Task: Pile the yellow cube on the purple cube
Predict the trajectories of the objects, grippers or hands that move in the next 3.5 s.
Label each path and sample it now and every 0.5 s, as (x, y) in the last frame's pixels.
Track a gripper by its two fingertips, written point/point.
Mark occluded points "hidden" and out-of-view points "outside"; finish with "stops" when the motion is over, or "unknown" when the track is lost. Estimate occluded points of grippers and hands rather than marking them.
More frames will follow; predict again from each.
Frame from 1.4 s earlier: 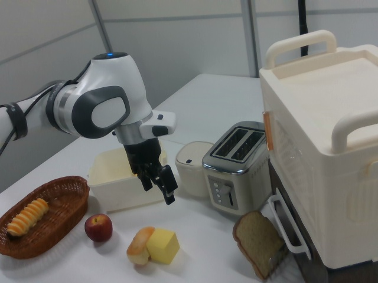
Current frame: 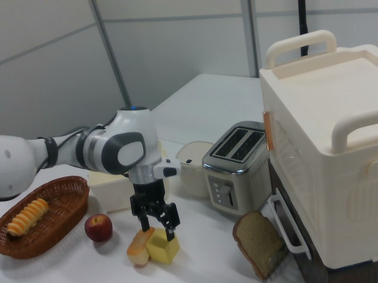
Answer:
yellow cube: (162, 246) (168, 238) (174, 230) (194, 245) (218, 267) (234, 282) hidden hidden
gripper: (171, 239)/(148, 231) (175, 248)/(155, 241) (178, 229)/(163, 223) (223, 261)/(203, 251) outside outside outside (207, 232)/(175, 218)

